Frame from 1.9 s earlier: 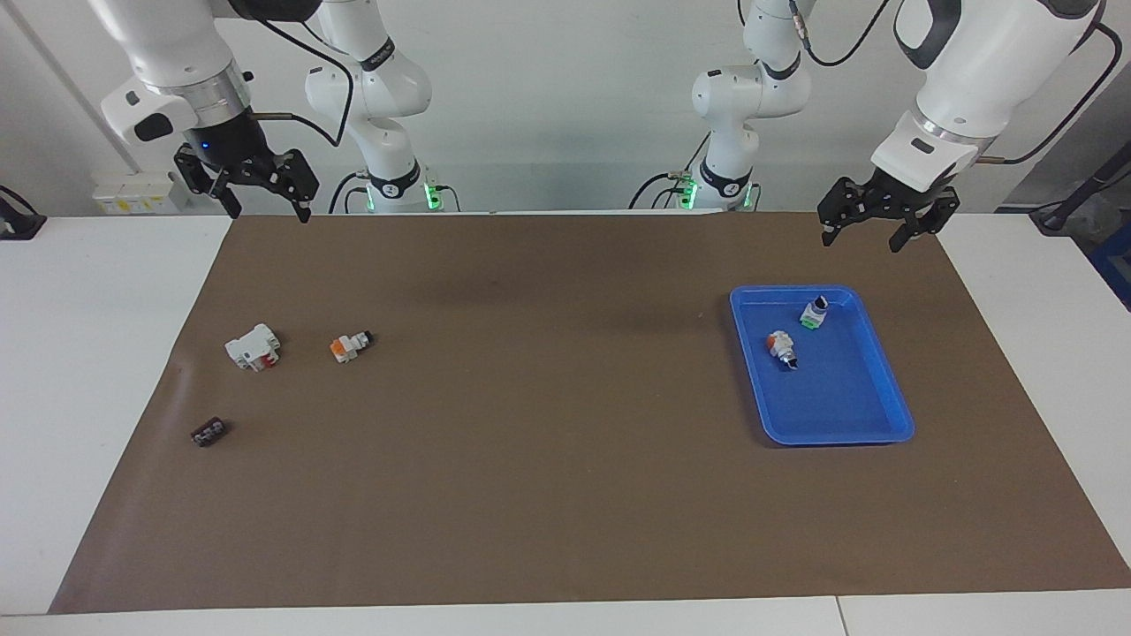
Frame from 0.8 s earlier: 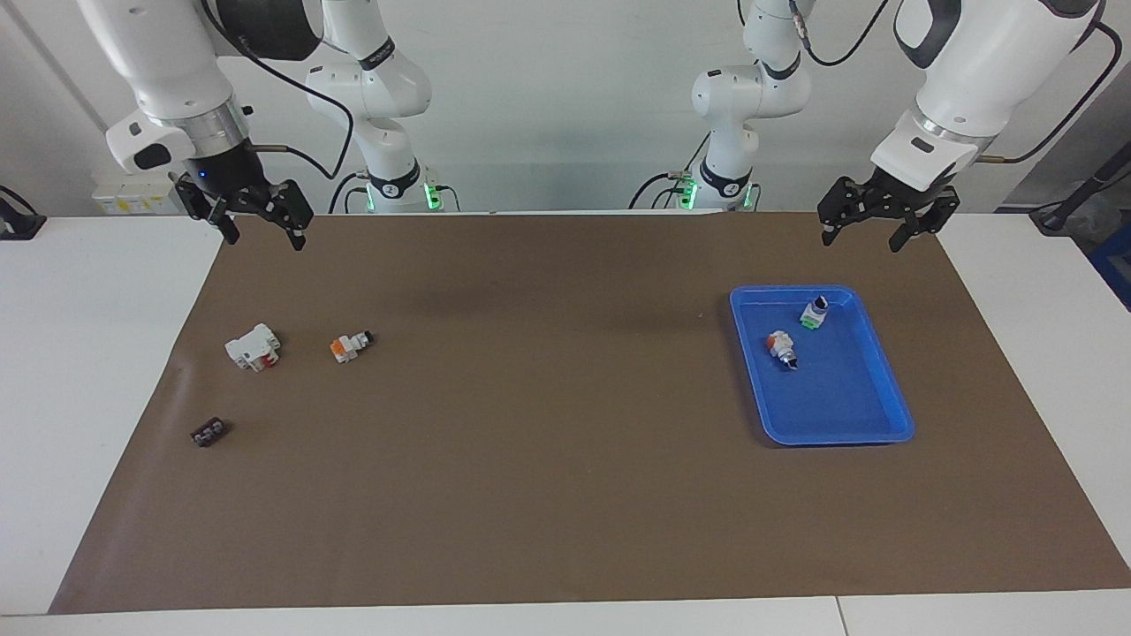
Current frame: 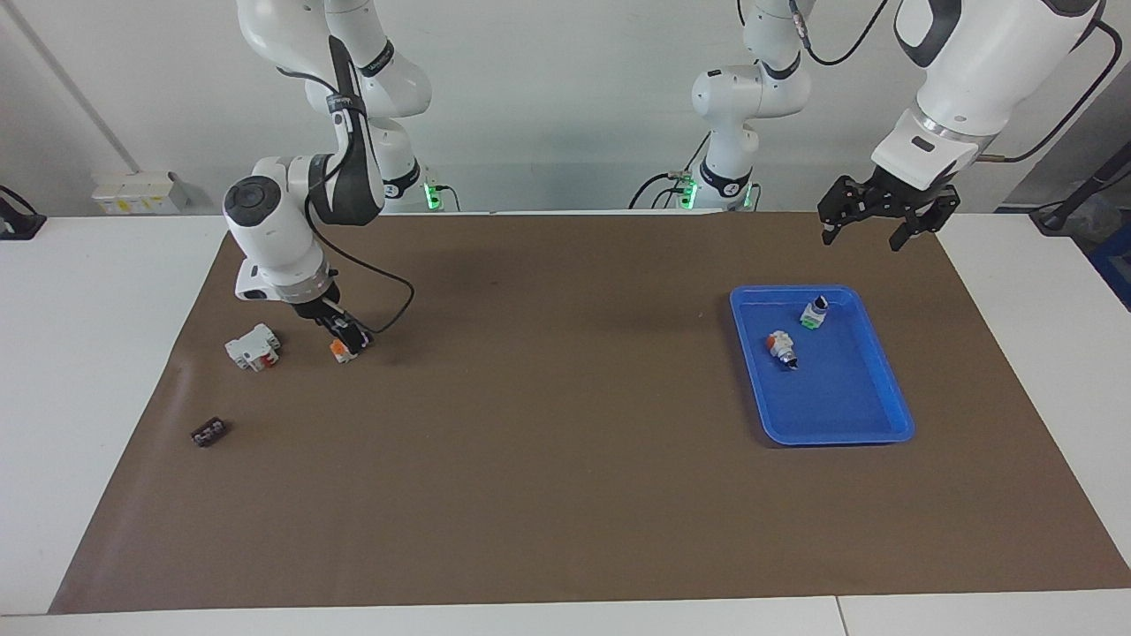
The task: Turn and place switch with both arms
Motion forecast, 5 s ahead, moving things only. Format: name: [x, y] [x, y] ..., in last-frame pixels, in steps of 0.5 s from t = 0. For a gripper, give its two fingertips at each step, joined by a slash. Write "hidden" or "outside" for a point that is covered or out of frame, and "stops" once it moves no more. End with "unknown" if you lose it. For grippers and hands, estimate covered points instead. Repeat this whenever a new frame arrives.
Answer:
white and orange switch with black knob: [350, 346] [350, 346] [352, 346] [360, 340] [404, 322] [553, 273] [654, 236] [673, 226] stops
robot's left gripper: [830, 240]/[893, 245] [830, 240]/[893, 245] [830, 240]/[893, 244] [830, 240]/[893, 244] [829, 239]/[892, 244] [824, 234]/[887, 239] [802, 235]/[845, 239] [787, 230]/[803, 225] [736, 219]/[748, 208] [674, 204]/[687, 195] [676, 206]/[686, 201]
robot's right gripper: [326, 325]/[357, 351] [334, 335]/[361, 362] [338, 340]/[358, 362] [358, 341]/[368, 354] [425, 320]/[427, 337] [555, 275]/[554, 296] [662, 235]/[662, 253] [676, 229]/[677, 246] stops

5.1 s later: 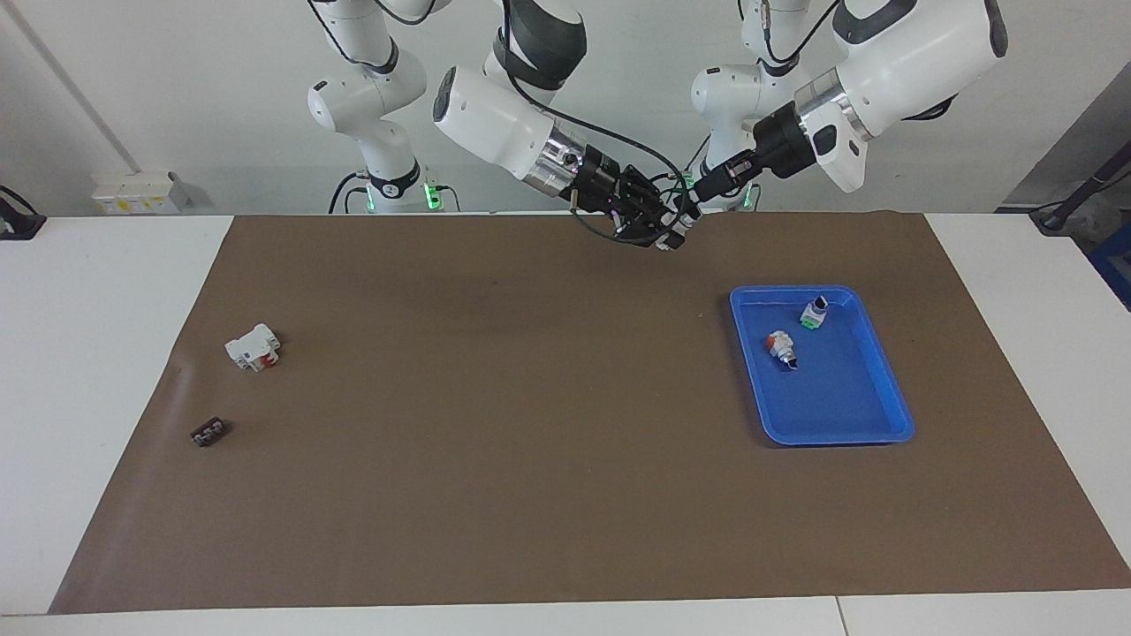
white and orange switch with black knob: [675, 226] [675, 226] [675, 226] [675, 226] [677, 228] [680, 230] [688, 234] [696, 237] [698, 237] [754, 267] [776, 296]
robot's left gripper: [678, 206]/[688, 201] [693, 208]/[702, 203] [687, 206]/[694, 203] [688, 207]/[691, 206] [688, 207]/[691, 206] [691, 214]/[692, 210] [707, 221]/[705, 216] [718, 228]/[714, 223] [720, 230]/[715, 224] [775, 255]/[770, 251] [791, 283]/[786, 279]
robot's right gripper: [680, 226]/[681, 243] [680, 226]/[681, 243] [680, 226]/[681, 243] [680, 227]/[681, 245] [680, 227]/[681, 245] [683, 230]/[684, 248] [695, 233]/[696, 251] [701, 235]/[703, 252] [702, 235]/[704, 253] [690, 217]/[693, 247] [630, 238]/[644, 265]

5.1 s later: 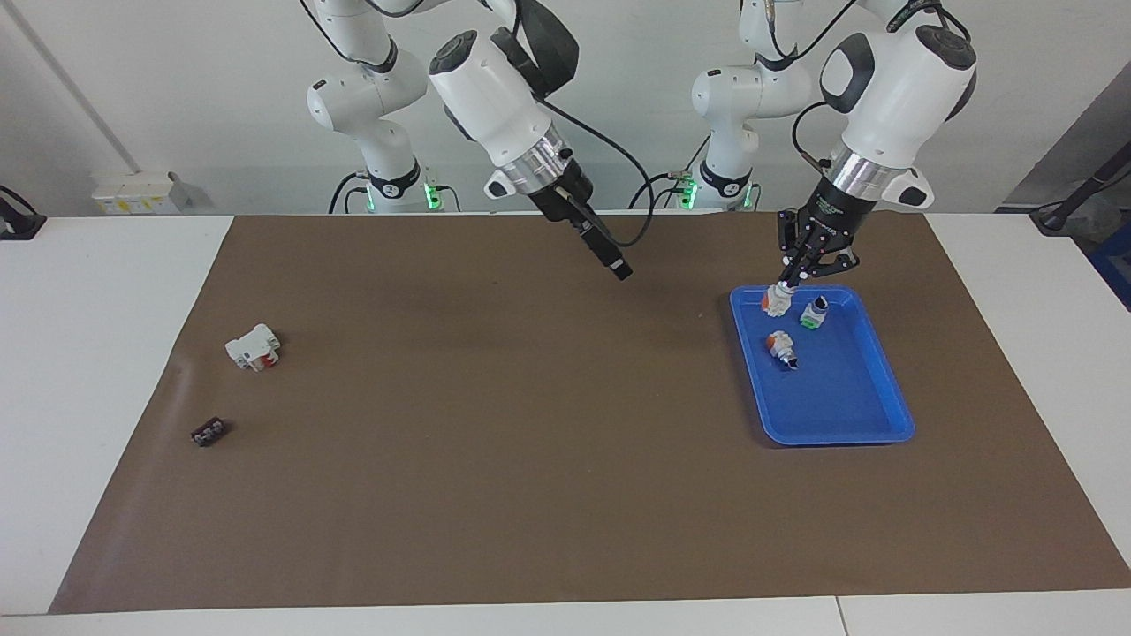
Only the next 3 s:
white and orange switch with black knob: [778, 299] [799, 308] [800, 308] [788, 302] [779, 299] stops
robot's left gripper: [792, 284]/[787, 280] [811, 294]/[810, 290] [808, 292]/[811, 290] [792, 291]/[808, 289] [814, 288]/[852, 293] [810, 312]/[852, 319] [840, 284]/[893, 292]
robot's right gripper: [615, 247]/[632, 273] [456, 308]/[497, 325] [323, 291]/[372, 303] [239, 229]/[296, 240] [224, 217]/[285, 227] [229, 204]/[291, 212] [232, 208]/[294, 216]

